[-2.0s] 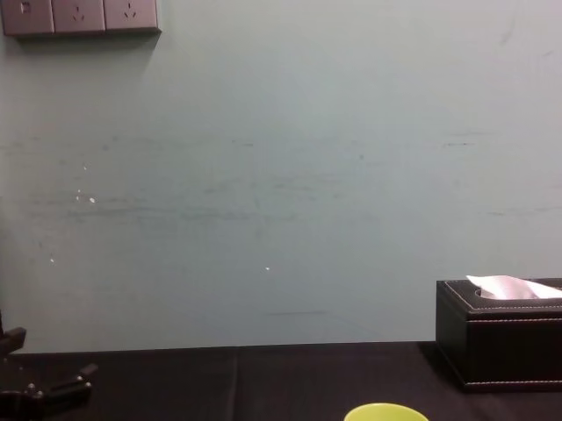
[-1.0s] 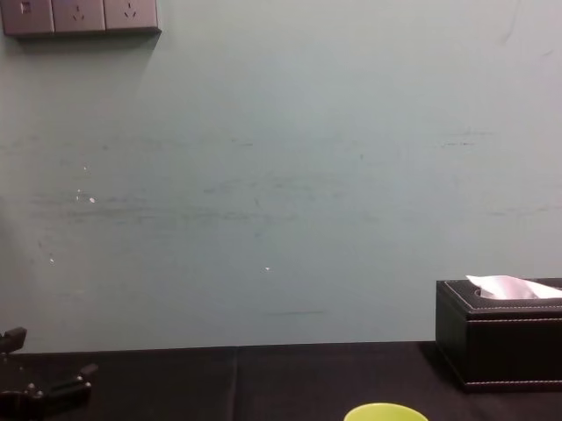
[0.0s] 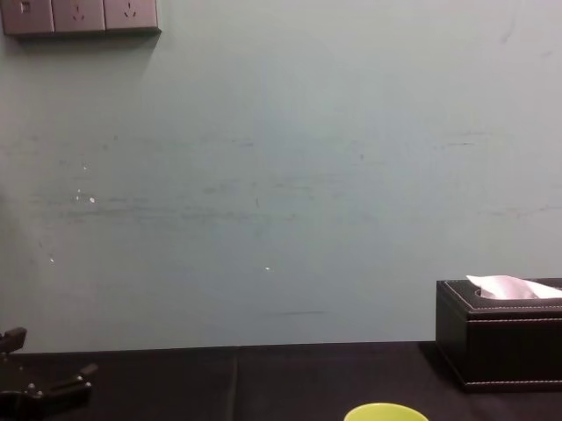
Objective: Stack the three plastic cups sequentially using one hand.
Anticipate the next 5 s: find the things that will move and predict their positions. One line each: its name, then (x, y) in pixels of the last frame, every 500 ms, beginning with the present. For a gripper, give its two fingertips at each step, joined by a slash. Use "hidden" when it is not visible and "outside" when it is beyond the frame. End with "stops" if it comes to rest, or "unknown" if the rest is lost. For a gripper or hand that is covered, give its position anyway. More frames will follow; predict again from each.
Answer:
purple plastic cup: hidden hidden hidden hidden hidden hidden (519, 378) (457, 346) (432, 353) (408, 360) (393, 369)
right gripper: outside outside outside outside outside outside (522, 391)/(538, 351) (447, 346)/(477, 311) (422, 357)/(452, 320) (396, 367)/(428, 330) (381, 378)/(412, 340)

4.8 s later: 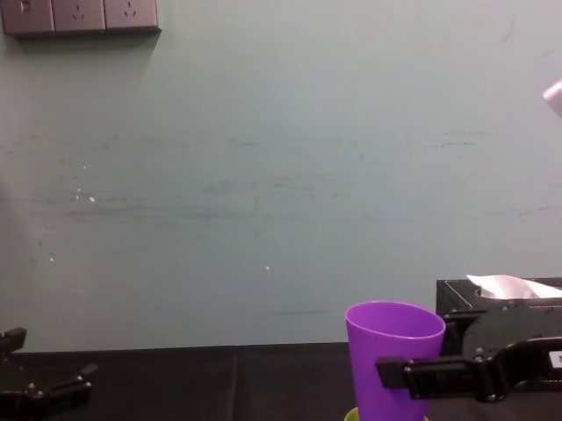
purple plastic cup: (393, 365) (393, 376) (389, 387) (389, 389) (387, 412) stops
right gripper: (381, 373)/(413, 335) (381, 387)/(411, 348) (376, 402)/(407, 362) (376, 404)/(407, 364) (372, 411)/(416, 354) (380, 402)/(423, 346) (420, 364)/(462, 311) (492, 403)/(529, 345) outside outside outside

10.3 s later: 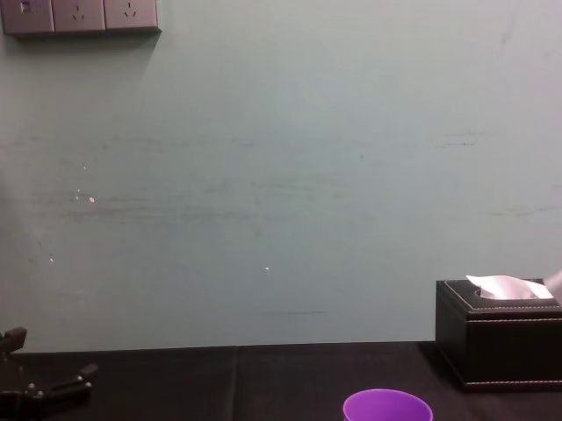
blue plastic cup: hidden (385, 416) (406, 390) (414, 344) (404, 333) (397, 343) (398, 354) (396, 370) (394, 376) (389, 399) (387, 404)
right gripper: outside outside (412, 395)/(444, 351) (405, 357)/(437, 321) (391, 339)/(424, 309) (384, 348)/(416, 318) (384, 361)/(416, 329) (383, 383)/(414, 347) (380, 392)/(412, 355) (375, 395)/(420, 353) (374, 396)/(421, 353)

